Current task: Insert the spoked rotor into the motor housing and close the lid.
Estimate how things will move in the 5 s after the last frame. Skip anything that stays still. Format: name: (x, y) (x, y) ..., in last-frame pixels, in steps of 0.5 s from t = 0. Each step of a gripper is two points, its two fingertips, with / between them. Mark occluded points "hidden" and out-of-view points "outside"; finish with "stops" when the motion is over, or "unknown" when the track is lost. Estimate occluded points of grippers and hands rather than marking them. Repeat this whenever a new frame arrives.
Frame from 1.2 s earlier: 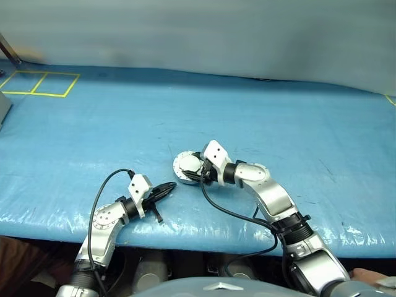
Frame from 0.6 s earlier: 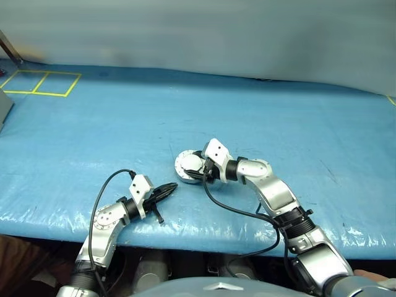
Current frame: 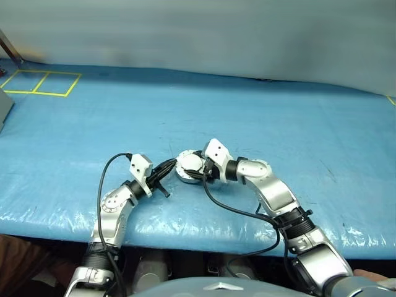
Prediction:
round silver motor housing with lid: (191, 166) (194, 166) (196, 166) (197, 165) (197, 164) (201, 160) (206, 145) (195, 145) (183, 153) (175, 153) (165, 143)
left gripper: (177, 160)/(175, 160) (181, 160)/(180, 160) (184, 163)/(182, 162) (186, 166)/(184, 165) (186, 167)/(184, 167) (182, 161)/(179, 162) (177, 152)/(175, 156) (178, 148)/(176, 155) (184, 147)/(181, 155) (180, 146)/(177, 154) (169, 135)/(167, 143)
right gripper: (184, 171)/(193, 153) (185, 172)/(196, 153) (190, 167)/(204, 150) (201, 156)/(212, 153) (206, 159)/(209, 163) (211, 156)/(213, 162) (218, 143)/(217, 150) (208, 143)/(208, 150) (196, 148)/(198, 156) (198, 141)/(200, 150) (208, 135)/(211, 145)

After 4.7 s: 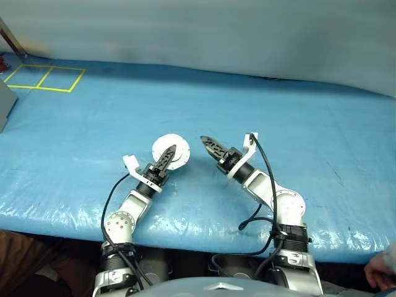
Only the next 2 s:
round silver motor housing with lid: (171, 152) (161, 137) (152, 134) stops
left gripper: (176, 145)/(173, 153) (165, 129)/(163, 137) (152, 127)/(153, 136) (148, 131)/(163, 139) (160, 134)/(183, 144)
right gripper: (200, 136)/(204, 147) (213, 134)/(216, 143) (216, 137)/(219, 145) (227, 140)/(237, 143) (236, 140)/(252, 138)

